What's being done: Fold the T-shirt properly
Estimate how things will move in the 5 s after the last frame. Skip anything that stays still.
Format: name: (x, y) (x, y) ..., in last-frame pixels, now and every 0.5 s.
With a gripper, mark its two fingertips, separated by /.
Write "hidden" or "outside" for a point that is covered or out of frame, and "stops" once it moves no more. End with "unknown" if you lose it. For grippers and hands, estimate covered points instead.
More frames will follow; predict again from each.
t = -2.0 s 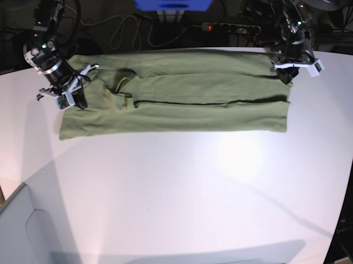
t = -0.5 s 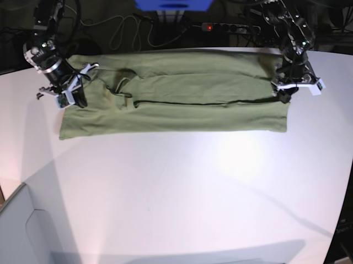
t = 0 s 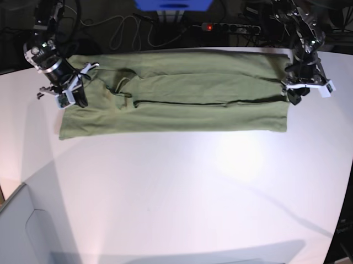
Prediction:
robot's left gripper: (311, 89)/(303, 97) (315, 80)/(305, 85) (302, 80)/(291, 84) (305, 92)/(294, 96) (306, 73)/(295, 77) (299, 82)/(288, 85) (299, 82)/(289, 86) (300, 90)/(289, 93) (312, 108)/(302, 114) (300, 97)/(290, 102) (301, 93)/(291, 98)

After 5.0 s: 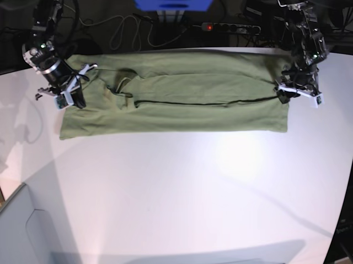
robot's left gripper: (301, 93)/(291, 98) (300, 87)/(291, 92) (299, 87)/(289, 91) (299, 84)/(288, 88) (298, 80)/(287, 85) (299, 91)/(289, 96) (300, 91)/(291, 96) (300, 91)/(290, 96) (294, 94)/(287, 97) (282, 99)/(281, 100) (290, 106)/(289, 107)

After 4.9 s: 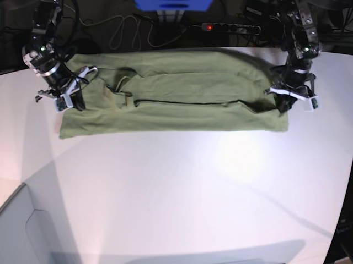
green T-shirt: (174, 92) (167, 92) (148, 94) (140, 93) stops
robot's left gripper: (292, 105)/(291, 106) (264, 108)/(262, 109) (195, 117)/(193, 116) (154, 108)/(152, 107) (146, 106)/(144, 106) (153, 114)/(134, 105) (209, 108)/(190, 104) (160, 90)/(143, 81) (196, 105)/(177, 100) (179, 93)/(162, 89) (147, 85)/(132, 74)

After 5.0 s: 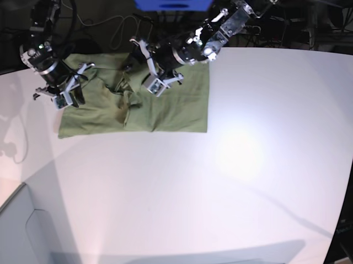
green T-shirt: (138, 92) (138, 92) (138, 92) (138, 92) (138, 92) (139, 93) (139, 93) (139, 94) (156, 93) (163, 92) (167, 92)
robot's left gripper: (147, 85)/(132, 74) (149, 79)/(135, 66) (233, 121)/(216, 117) (276, 119)/(260, 121) (275, 118)/(258, 120) (275, 112)/(259, 115) (244, 109)/(229, 110) (228, 107)/(213, 108) (223, 106)/(208, 106) stops
robot's right gripper: (78, 107)/(74, 109) (71, 107)/(51, 112) (65, 107)/(46, 108) (70, 99)/(51, 99) (81, 98)/(62, 99) (74, 97)/(72, 97) (73, 100)/(72, 100) (78, 113)/(77, 114) (136, 115)/(135, 116) (177, 104)/(176, 105) (189, 104)/(188, 104)

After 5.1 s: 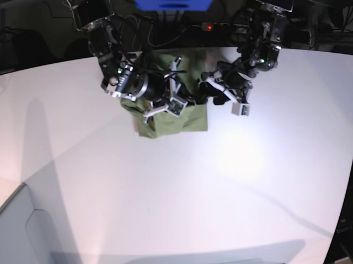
green T-shirt: (168, 92) (168, 92) (168, 92) (168, 92) (168, 92) (169, 92) (170, 92) (173, 92) (176, 92) (179, 92) (179, 91)
robot's left gripper: (226, 104)/(210, 104) (253, 101)/(238, 103) (288, 96)/(273, 100) (291, 93)/(275, 98) (292, 92)/(277, 97) (292, 91)/(277, 96) (293, 92)/(278, 97) (296, 104)/(281, 109) (308, 111)/(293, 118) (325, 107)/(312, 115) (324, 104)/(311, 112)
robot's right gripper: (189, 105)/(188, 106) (193, 96)/(180, 118) (174, 103)/(158, 122) (208, 112)/(194, 134) (161, 120)/(144, 138) (163, 118)/(148, 133) (163, 118)/(162, 118) (180, 74)/(179, 75) (198, 61)/(197, 62) (212, 55)/(212, 55) (205, 50)/(199, 68)

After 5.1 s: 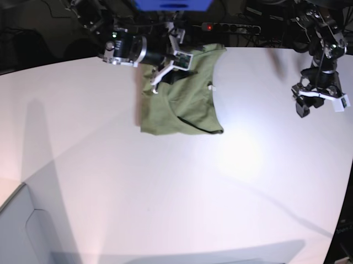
robot's left gripper: (324, 104)/(311, 112) (336, 92)/(325, 102) (341, 90)/(330, 101) (340, 91)/(330, 101) (340, 91)/(330, 101) (328, 86)/(319, 96) (307, 79)/(300, 90) (272, 100)/(261, 108) (226, 88)/(211, 92) (201, 80)/(199, 80) (203, 104)/(202, 104)
robot's right gripper: (200, 57)/(193, 76) (163, 84)/(163, 85) (139, 87)/(139, 87) (158, 71)/(158, 71) (150, 64)/(150, 65) (159, 119)/(159, 119) (154, 121)/(154, 122) (135, 125)/(135, 126) (125, 109)/(125, 109) (104, 115)/(103, 115) (84, 106)/(83, 106)

